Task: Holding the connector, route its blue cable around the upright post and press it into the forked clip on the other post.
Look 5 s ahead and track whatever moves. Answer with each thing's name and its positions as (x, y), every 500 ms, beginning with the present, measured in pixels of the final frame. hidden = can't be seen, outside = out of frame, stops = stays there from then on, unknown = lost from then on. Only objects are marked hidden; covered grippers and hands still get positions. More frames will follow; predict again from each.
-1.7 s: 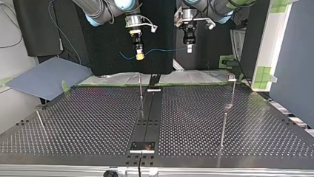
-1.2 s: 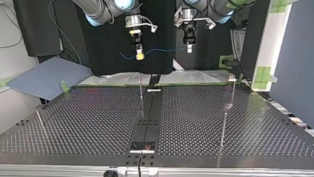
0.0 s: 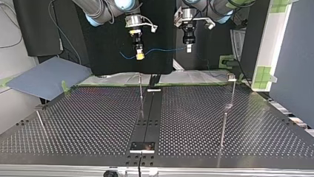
blue cable: (181, 49) (181, 47) (183, 44) (184, 43) (184, 47) (184, 54) (181, 67) (179, 75) (185, 84) (191, 94) (197, 105)
robot's left gripper: (189, 51) (188, 51) (184, 44) (184, 43) (185, 48) (192, 56) (200, 70) (208, 81) (224, 89) (238, 102) (253, 120)
robot's right gripper: (140, 56) (140, 56) (147, 53) (147, 46) (148, 52) (151, 62) (149, 72) (145, 79) (146, 88) (146, 98) (151, 105)

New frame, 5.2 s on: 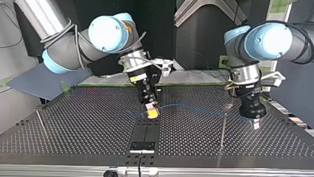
blue cable: (201, 109) (206, 119) (205, 121) (203, 120) (200, 117) (199, 117) (198, 116) (196, 115) (194, 112) (192, 107) (190, 100)
robot's left gripper: (256, 126) (264, 140) (253, 135) (239, 129) (231, 126) (229, 123) (226, 122) stops
robot's right gripper: (154, 110) (156, 114) (157, 113) (157, 111) (157, 106) (151, 99) (145, 94) (138, 88) (129, 82) (128, 69) (127, 56)

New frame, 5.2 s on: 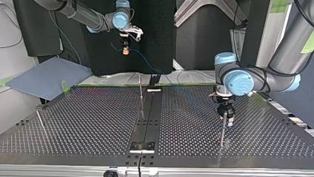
blue cable: (189, 98) (188, 93) (187, 89) (188, 86) (190, 84) (190, 83) stops
robot's left gripper: (227, 121) (227, 121) (227, 121) (227, 121) (228, 120) (231, 118) (233, 117) (231, 115) (241, 109) (251, 109) (265, 121)
robot's right gripper: (127, 50) (127, 48) (124, 43) (122, 45) (120, 50) (116, 57) (111, 66) (114, 67) stops

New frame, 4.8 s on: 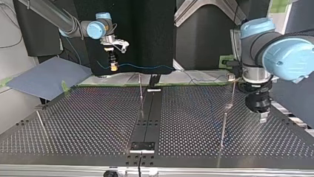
robot's left gripper: (259, 116) (269, 124) (239, 111) (236, 109) (244, 106) (247, 103) (246, 103) (230, 104) (205, 94) (198, 91) (206, 105)

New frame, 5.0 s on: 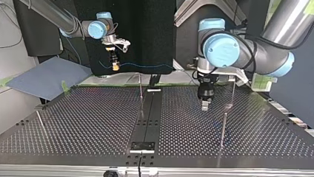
robot's left gripper: (206, 105) (200, 104) (207, 103) (209, 101) (210, 104) (216, 108) (213, 111) (212, 112) (208, 110) (210, 103) (206, 97)

